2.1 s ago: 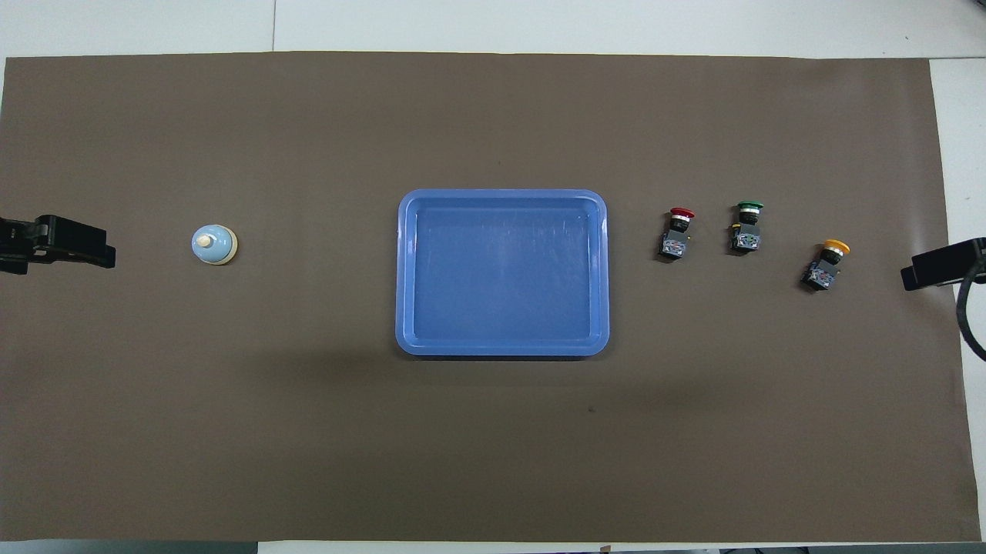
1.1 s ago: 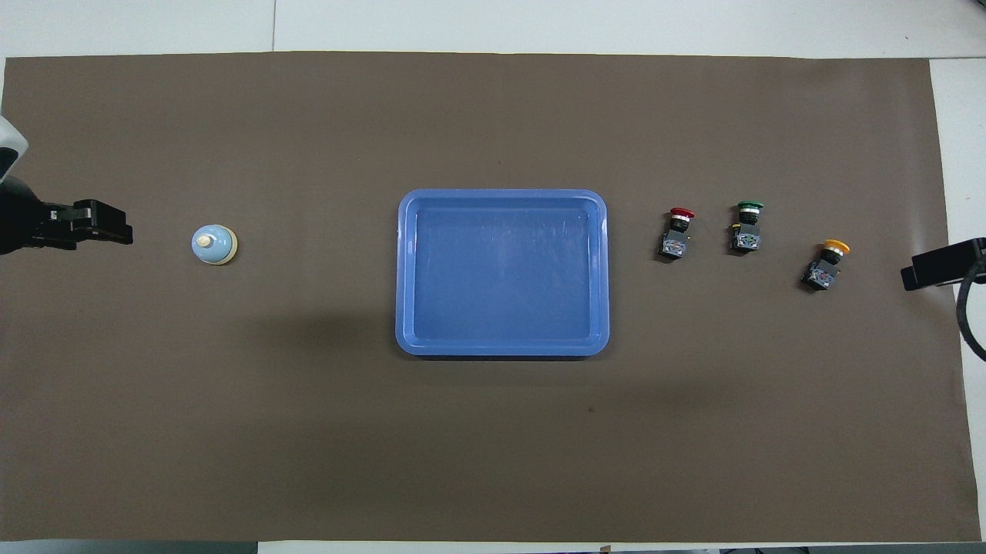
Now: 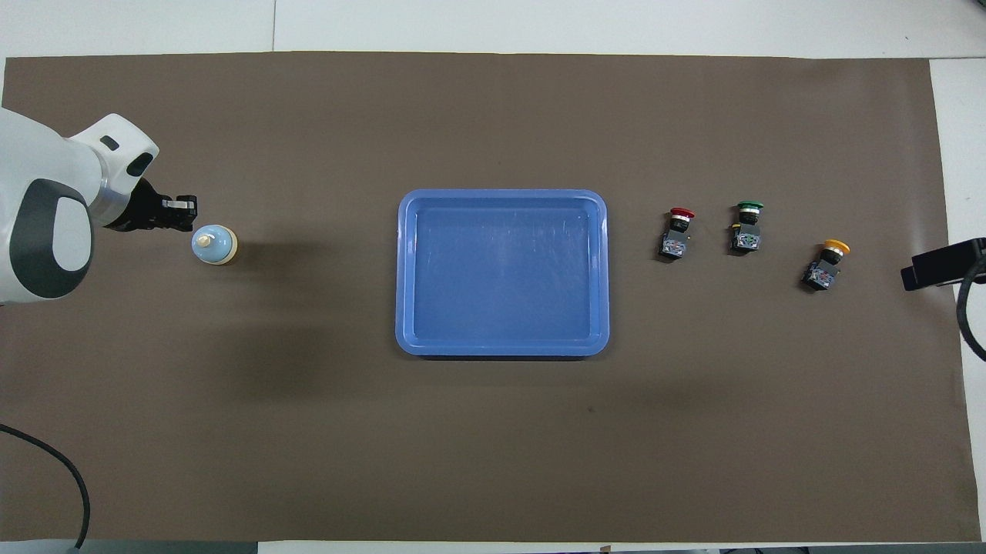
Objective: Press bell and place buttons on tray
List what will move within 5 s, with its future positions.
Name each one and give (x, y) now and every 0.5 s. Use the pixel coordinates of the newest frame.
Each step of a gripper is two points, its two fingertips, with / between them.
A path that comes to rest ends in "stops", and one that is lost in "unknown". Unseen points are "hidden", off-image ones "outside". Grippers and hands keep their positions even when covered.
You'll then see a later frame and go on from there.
robot's left gripper: (190, 220)/(189, 220) (201, 232)/(201, 232) (206, 238)/(206, 238) (127, 227)/(118, 228) (91, 252)/(19, 260) (87, 265)/(8, 273) (94, 279)/(15, 281) stops
robot's right gripper: outside/(911, 278) outside/(911, 278) outside/(911, 278) outside/(912, 278) outside/(923, 278) outside/(909, 277) (849, 261)/(773, 258) (757, 238)/(696, 228) (723, 231)/(668, 222) (712, 233)/(659, 224) (700, 239)/(647, 232)

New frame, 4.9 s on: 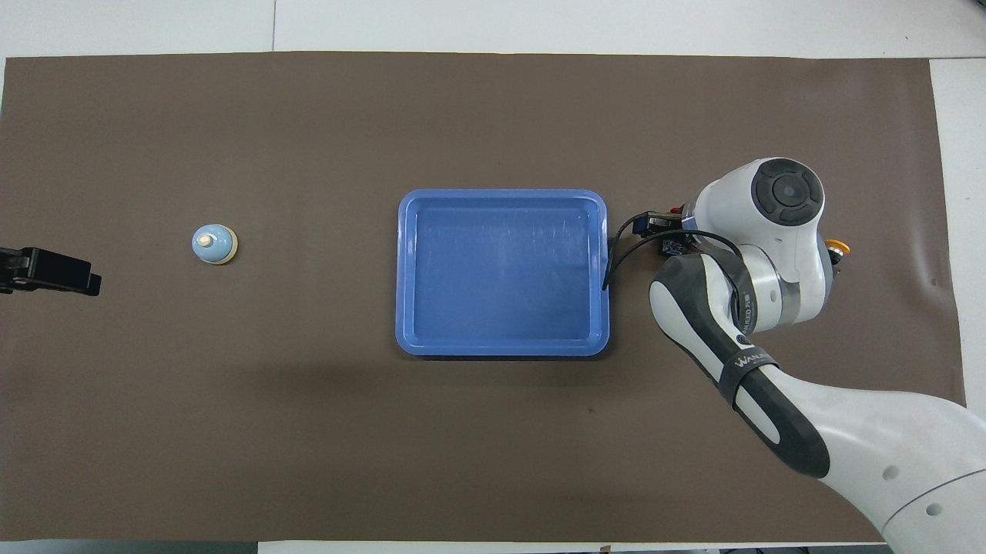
red push button: (676, 234) (675, 234) (672, 231) (634, 213) (576, 230) hidden (549, 248) stops
robot's right gripper: (700, 239)/(647, 232) (694, 241)/(654, 235) (683, 241)/(660, 237) (640, 219)/(615, 214) (560, 254)/(537, 246) (557, 260)/(536, 252) (577, 262)/(530, 245) (674, 225)/(615, 204) (781, 219)/(722, 206) (774, 236)/(722, 223) (760, 233)/(722, 223)

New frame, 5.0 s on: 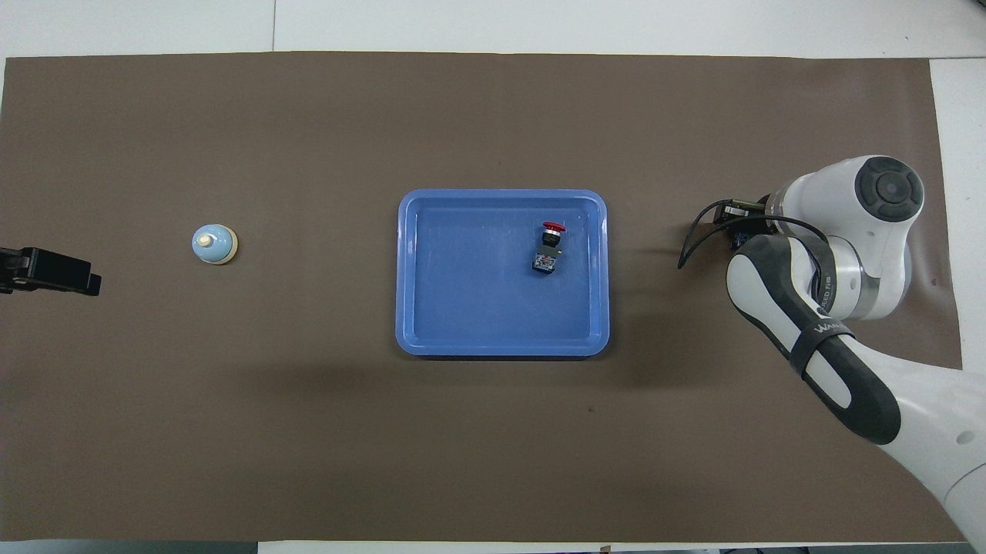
green push button: (747, 228) (743, 225) (696, 194) (616, 195) hidden hidden hidden (501, 269) stops
robot's right gripper: (759, 232)/(723, 223) (747, 227)/(723, 221) (653, 202)/(626, 196) (536, 242)/(509, 235) (510, 257)/(486, 252) (512, 271)/(488, 266) (525, 271)/(472, 258) (587, 240)/(529, 220) (759, 213)/(695, 194) (864, 239)/(804, 216) (860, 280)/(808, 251)

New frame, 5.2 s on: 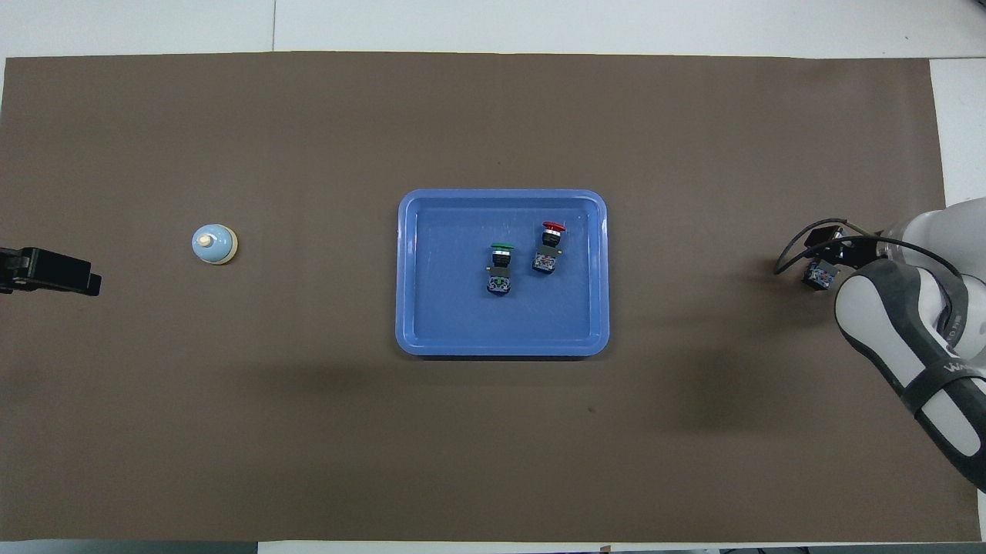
yellow push button: (826, 266) (827, 266) (825, 263) (781, 235) (676, 214) hidden hidden hidden hidden (448, 275) (448, 275)
robot's right gripper: (861, 281)/(812, 252) (854, 286)/(810, 259) (835, 282)/(814, 269) (805, 247)/(782, 236) (675, 227)/(650, 216) (547, 241)/(522, 234) (470, 272)/(445, 269) (461, 283)/(438, 281) (472, 284)/(429, 280) (504, 257)/(446, 247) (664, 202)/(595, 186)

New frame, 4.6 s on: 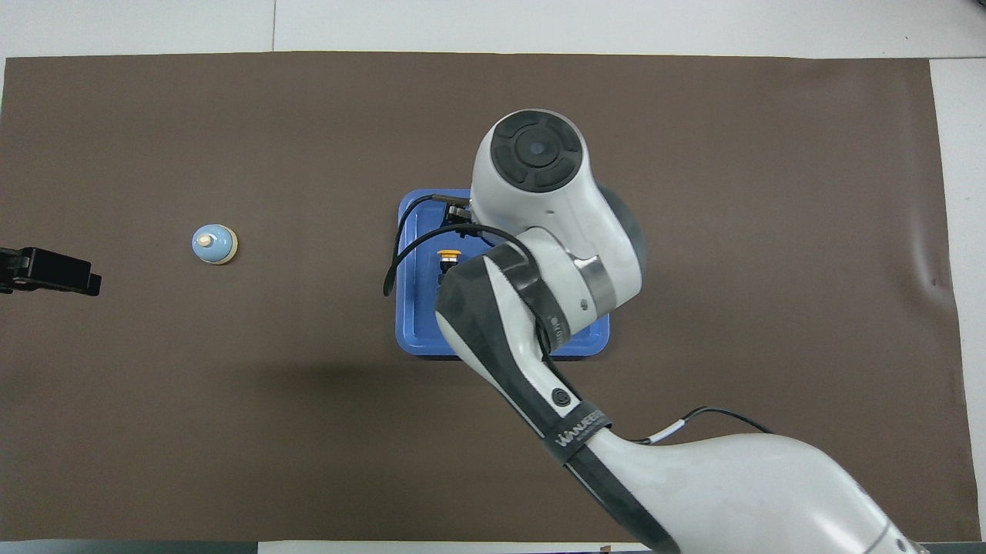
robot's left gripper: (94, 280)/(16, 279) (94, 280)/(16, 279) (94, 280)/(16, 279) (94, 280)/(16, 279) (94, 280)/(16, 279) (94, 280)/(16, 279) (94, 280)/(16, 279) (97, 280)/(19, 278) (128, 247)/(112, 247) (174, 218)/(173, 218) (188, 222)/(187, 222)
robot's right gripper: (536, 241)/(476, 227) (714, 191)/(644, 181) (878, 190)/(802, 193) outside/(931, 253) outside/(929, 253) outside/(931, 254) outside/(931, 256) outside/(927, 258) stops

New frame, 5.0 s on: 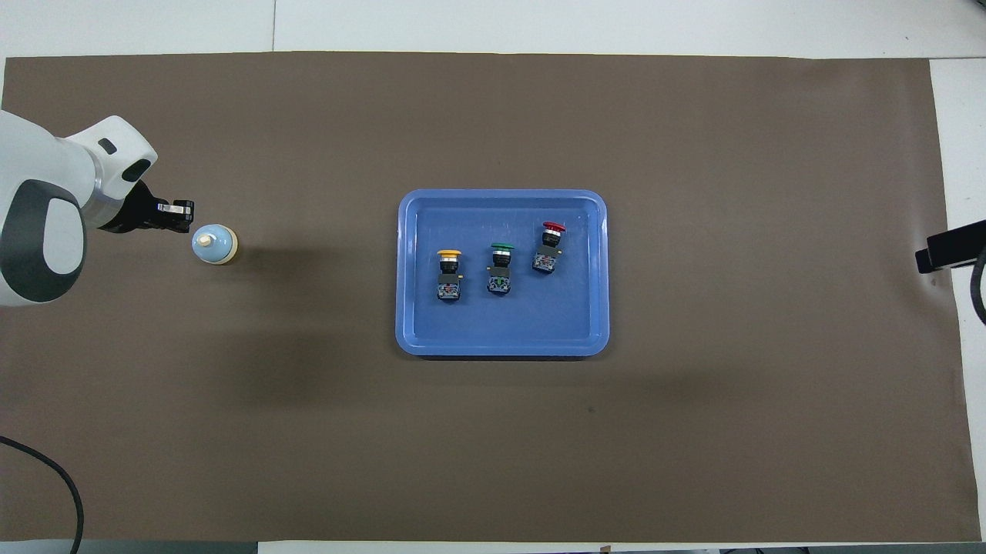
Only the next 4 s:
robot's left gripper: (189, 223)/(189, 223) (200, 236)/(199, 236) (208, 237)/(208, 237) (200, 233)/(200, 233) (124, 237)/(102, 238) (83, 267)/(4, 274) (88, 249)/(10, 254) (105, 258)/(27, 261) (105, 260)/(28, 263)

